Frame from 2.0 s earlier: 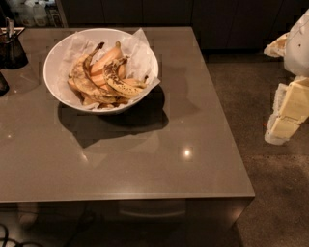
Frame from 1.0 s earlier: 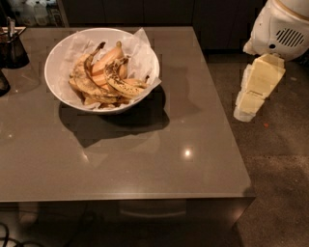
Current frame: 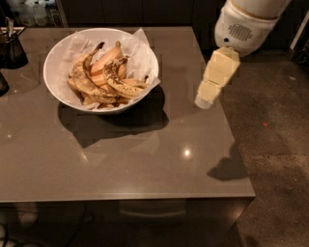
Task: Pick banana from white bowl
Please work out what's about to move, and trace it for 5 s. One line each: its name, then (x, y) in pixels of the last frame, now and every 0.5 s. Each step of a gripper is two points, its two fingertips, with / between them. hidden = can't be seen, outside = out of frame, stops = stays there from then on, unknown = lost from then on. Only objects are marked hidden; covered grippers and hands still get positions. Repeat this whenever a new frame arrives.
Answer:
robot gripper: (202, 106)/(207, 99) (182, 100)/(188, 94) (166, 95)/(173, 89) (153, 90)/(160, 84) (140, 84)/(146, 79) (130, 85)/(137, 79) (122, 86)/(129, 79) (121, 80)/(129, 74) (123, 77)/(130, 70) (116, 81)/(124, 73) (112, 82)/(120, 74)

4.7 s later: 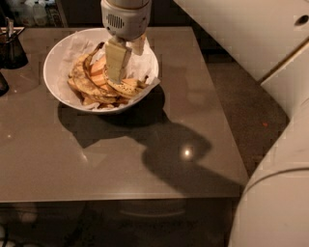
robot gripper: (114, 82)/(122, 74) (110, 82)/(118, 74) (106, 82)/(114, 74) (107, 82)/(119, 70) (109, 82)/(123, 68) (109, 85)/(123, 70) (109, 86)/(122, 72) (109, 88)/(122, 74) (109, 90)/(122, 78) (113, 88)/(124, 77) (113, 87)/(124, 76)

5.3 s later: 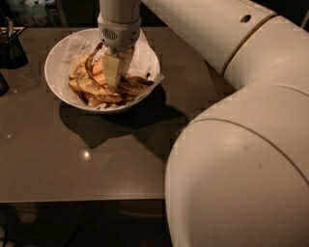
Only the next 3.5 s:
brown-spotted banana: (125, 78) (119, 72) (114, 67) (102, 60) (93, 60) (86, 62) (72, 63) (80, 82)
robot gripper: (113, 86)/(123, 75) (108, 82)/(119, 70) (104, 78)/(115, 65) (94, 73)/(105, 60) (86, 74)/(97, 61) (80, 78)/(91, 64) (66, 79)/(77, 64) (71, 97)/(82, 82)

